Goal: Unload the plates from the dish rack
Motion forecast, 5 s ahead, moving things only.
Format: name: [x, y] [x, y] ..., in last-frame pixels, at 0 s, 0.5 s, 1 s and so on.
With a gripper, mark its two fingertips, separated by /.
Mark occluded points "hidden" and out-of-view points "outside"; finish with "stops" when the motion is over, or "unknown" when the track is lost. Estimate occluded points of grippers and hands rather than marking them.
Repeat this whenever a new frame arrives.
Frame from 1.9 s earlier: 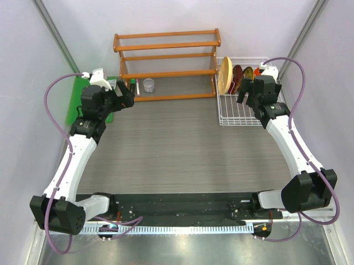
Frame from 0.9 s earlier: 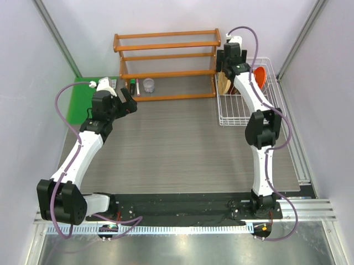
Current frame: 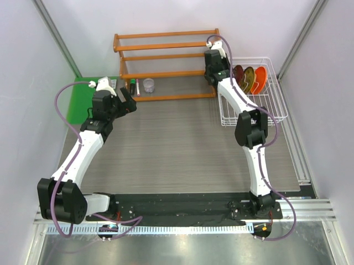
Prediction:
large pale yellow plate: hidden hidden [201, 102] [181, 124] [173, 125] [163, 130] [153, 133] [150, 135] stops
robot's left gripper: [117, 108]/[135, 101] [120, 109]/[137, 102] [142, 107]/[154, 102] [150, 128]/[159, 122] [158, 125]/[160, 124] [149, 131]/[149, 131] [137, 136]/[138, 135] [127, 146]/[135, 143] [121, 141]/[138, 133] [132, 128]/[148, 122] [134, 129]/[149, 124]
robot's right gripper: [230, 68]/[231, 68] [244, 55]/[245, 55] [221, 94]/[223, 94] [196, 120]/[198, 121] [188, 121]/[189, 122] [191, 117]/[201, 119] [216, 97]/[229, 100] [233, 88]/[247, 91] [236, 76]/[250, 78] [240, 78]/[244, 78] [242, 77]/[242, 77]

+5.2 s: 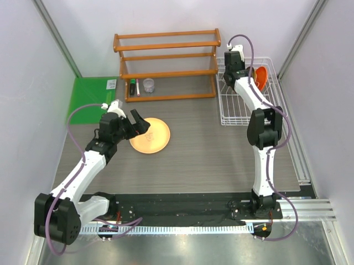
dark red floral plate: hidden hidden [207, 105] [183, 119] [180, 122] [173, 124] [154, 129] [149, 132] [151, 133] stops
robot's left gripper: [133, 129]/[149, 123] [138, 127]/[153, 122] [152, 121]/[163, 117] [160, 124]/[170, 120] [170, 122]/[170, 122] [164, 122]/[165, 122] [143, 125]/[144, 125] [140, 134]/[140, 133] [138, 141]/[145, 137] [131, 133]/[146, 127] [137, 124]/[151, 120]
robot's right gripper: [243, 75]/[244, 75] [254, 70]/[255, 71] [212, 122]/[213, 123] [193, 119]/[194, 119] [189, 120]/[190, 121] [187, 118]/[195, 120] [210, 103]/[219, 106] [227, 84]/[237, 88] [240, 74]/[252, 78] [251, 71]/[263, 74] [254, 78]/[256, 78]

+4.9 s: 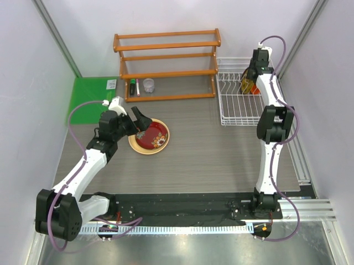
yellow patterned plate with dark rim: [248, 80] [248, 80] hidden hidden [186, 118] [182, 120] [174, 123] [155, 128] [152, 134] stops
robot's left gripper: [136, 124]/[151, 120] [138, 126]/[153, 121] [139, 127]/[153, 123] [145, 124]/[159, 121] [160, 122]/[171, 120] [170, 121]/[174, 120] [165, 122]/[166, 122] [146, 130]/[147, 130] [141, 136]/[146, 134] [133, 143]/[149, 137] [148, 124]/[162, 122]
robot's right gripper: [252, 77]/[258, 78] [254, 78]/[254, 78] [260, 70]/[261, 70] [250, 80]/[250, 80] [209, 117]/[209, 117] [192, 120]/[192, 120] [190, 118]/[198, 120] [211, 110]/[221, 112] [232, 93]/[243, 97] [250, 78]/[263, 83] [257, 75]/[270, 78]

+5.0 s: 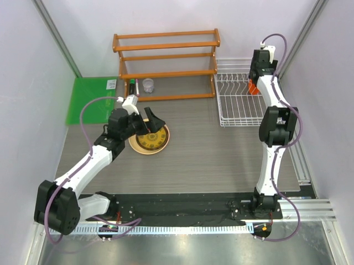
orange plate: [257, 81] [258, 80] [258, 78] [256, 75] [217, 105] [197, 115] [183, 121] [164, 128] [150, 134] stops
robot's left gripper: [150, 124]/[164, 122] [156, 129]/[169, 127] [157, 129]/[170, 127] [156, 128]/[169, 126] [159, 122]/[172, 120] [167, 122]/[178, 120] [175, 119]/[175, 119] [153, 127]/[153, 127] [140, 133]/[141, 133] [136, 140]/[143, 137] [127, 134]/[144, 128]
robot's right gripper: [258, 76]/[270, 78] [264, 80]/[265, 80] [266, 79]/[266, 79] [274, 73]/[275, 73] [226, 108]/[227, 108] [200, 121]/[200, 121] [193, 123]/[195, 124] [197, 118]/[207, 121] [199, 120]/[210, 122] [200, 121]/[211, 123] [214, 116]/[230, 118]

